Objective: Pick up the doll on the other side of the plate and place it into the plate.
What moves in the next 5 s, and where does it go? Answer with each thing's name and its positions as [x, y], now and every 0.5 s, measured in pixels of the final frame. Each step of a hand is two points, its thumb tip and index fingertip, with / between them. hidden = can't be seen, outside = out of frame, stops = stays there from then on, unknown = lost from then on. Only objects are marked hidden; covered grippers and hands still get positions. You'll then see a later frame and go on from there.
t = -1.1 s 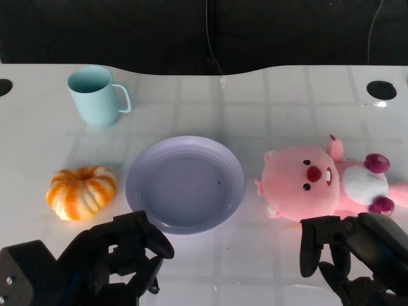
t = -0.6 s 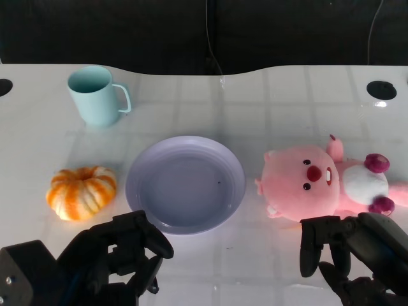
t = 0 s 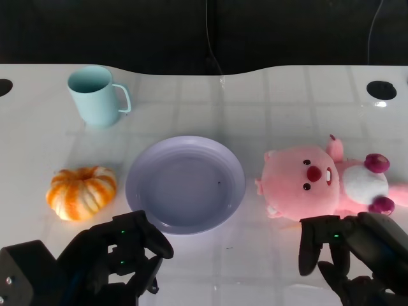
pink plush doll: [328, 185] [328, 185] [328, 185] [328, 185] [328, 185] [327, 182] [326, 179] [320, 175] [319, 174] [318, 174] [301, 165]
right robot hand: [319, 263]/[305, 273] [312, 229]/[291, 196] [334, 216]/[334, 138] [340, 213]/[338, 136] [341, 214]/[332, 148] [340, 210]/[333, 151] [338, 206]/[334, 154] [322, 203]/[327, 153] [324, 201]/[323, 151] [329, 197]/[323, 150] [316, 186]/[307, 139]

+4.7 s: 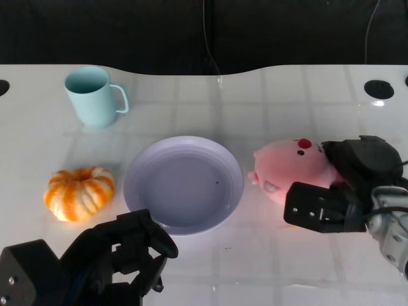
pink plush doll: [318, 174] [290, 159] [263, 144] [235, 134] [207, 147] [179, 159] [181, 172] [184, 177] stops
left robot hand: [164, 258]/[175, 255] [167, 258]/[177, 255] [169, 258]/[179, 256] [170, 258]/[181, 256] [171, 259]/[182, 257] [172, 259]/[183, 257] [172, 258]/[183, 256] [171, 258]/[182, 256] stops
right robot hand: [331, 195]/[324, 150] [306, 180]/[295, 131] [281, 165]/[266, 111] [256, 154]/[237, 97] [228, 158]/[206, 107] [200, 162]/[175, 116] [195, 167]/[170, 106] [224, 186]/[201, 136] [272, 214]/[252, 197] [307, 237]/[290, 241] [323, 251]/[308, 260]

